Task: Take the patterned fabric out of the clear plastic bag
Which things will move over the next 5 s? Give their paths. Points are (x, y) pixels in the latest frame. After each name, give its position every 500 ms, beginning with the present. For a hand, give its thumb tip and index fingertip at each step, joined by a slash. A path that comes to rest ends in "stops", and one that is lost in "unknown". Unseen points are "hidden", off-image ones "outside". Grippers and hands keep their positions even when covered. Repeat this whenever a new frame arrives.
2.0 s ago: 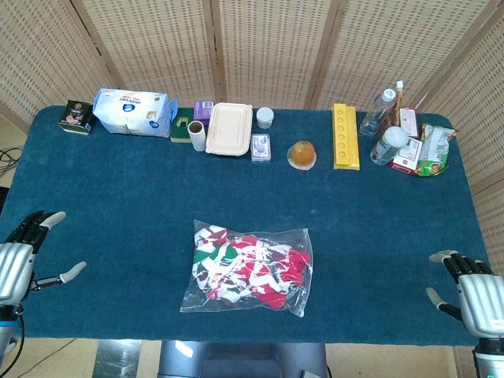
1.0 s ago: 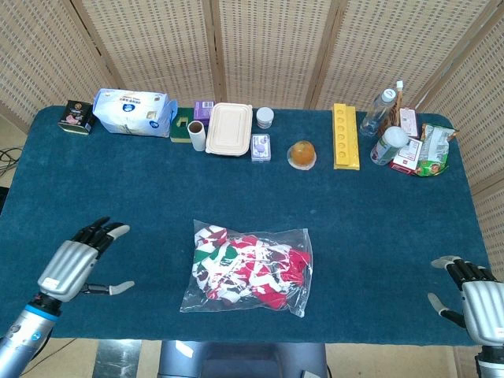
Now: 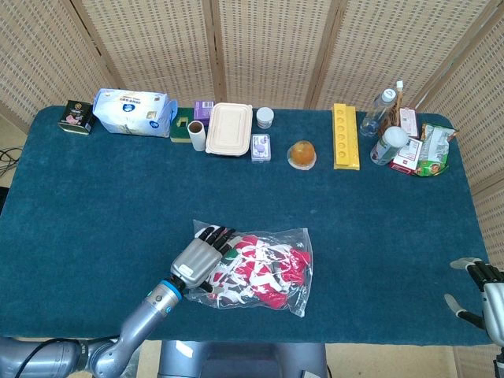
clear plastic bag: (249, 269) (254, 244) (249, 238) (249, 238) (248, 238) (243, 239) (252, 226) (260, 222) (274, 247) (283, 261) (283, 265)
red, white and green patterned fabric: (250, 268) (253, 243) (249, 236) (249, 236) (248, 237) (246, 238) (257, 222) (265, 217) (283, 242) (293, 254) (293, 259)
left robot hand: (217, 293)/(240, 238) (218, 239)/(239, 189) (212, 240)/(240, 191) (225, 255)/(260, 213) (249, 257)/(286, 226) (257, 253)/(281, 228) (254, 235)/(267, 212) (247, 233)/(257, 208) (265, 254)/(280, 239) (277, 261)/(292, 253) (280, 265)/(296, 256)
right robot hand: (446, 295)/(450, 265) (438, 293)/(443, 262) (434, 291)/(439, 260) (439, 291)/(446, 260) (449, 292)/(456, 261) (446, 291)/(454, 260) (437, 287)/(444, 256) (423, 266)/(427, 235) (406, 254)/(405, 220) (375, 263)/(363, 226) (351, 266)/(335, 231)

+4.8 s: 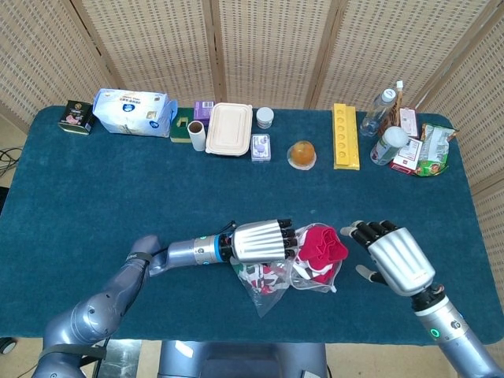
clear plastic bag: (283, 263) (283, 268) (282, 265) (278, 260) (277, 260) (278, 261) (278, 261) (280, 264) (274, 257) (280, 255) (282, 256)
red, white and green patterned fabric: (294, 257) (292, 262) (288, 258) (284, 254) (286, 254) (287, 255) (285, 257) (286, 259) (281, 255) (283, 254) (285, 255)
left robot hand: (279, 263)/(294, 254) (282, 267)/(298, 259) (280, 262)/(295, 254) (276, 259)/(291, 250) (276, 259)/(292, 251) (278, 260)/(294, 252) (276, 259)/(292, 250) (271, 252)/(296, 242) (266, 239)/(309, 204) (221, 220)/(250, 182) (224, 222)/(246, 191)
right robot hand: (358, 267)/(341, 231) (341, 264)/(326, 231) (337, 262)/(330, 242) (334, 264)/(329, 245) (340, 259)/(325, 227) (338, 260)/(314, 218) (331, 260)/(318, 224) (331, 261)/(321, 229) (330, 259)/(323, 232) (339, 258)/(332, 234) (343, 257)/(337, 234)

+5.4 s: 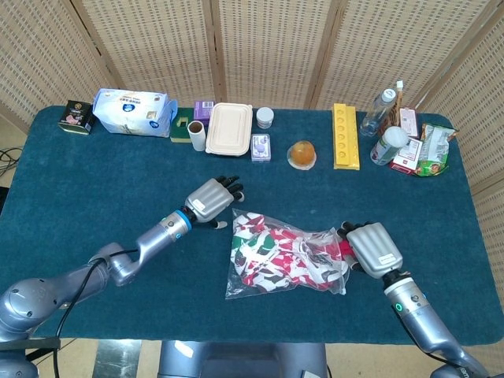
clear plastic bag: (283, 256) (283, 255) (283, 254) (282, 253) (277, 249) (252, 236) (197, 231) (171, 221) (179, 227) stops
red, white and green patterned fabric: (287, 255) (288, 254) (290, 252) (290, 250) (287, 248) (292, 235) (312, 232) (324, 230) (322, 242) stops
left robot hand: (227, 224)/(242, 198) (235, 220)/(245, 204) (239, 214)/(245, 208) (237, 213)/(242, 207) (227, 214)/(230, 207) (195, 207)/(197, 200) (135, 197)/(136, 189) (105, 197)/(100, 192) (114, 218)/(110, 174) (86, 250)/(74, 195) (64, 288)/(42, 237)
right robot hand: (346, 257)/(340, 235) (349, 256)/(343, 234) (351, 256)/(346, 233) (352, 257)/(346, 234) (354, 256)/(349, 233) (366, 251)/(364, 229) (395, 245)/(394, 224) (412, 248)/(411, 229) (413, 266)/(409, 214) (416, 280)/(413, 224) (422, 291)/(422, 251)

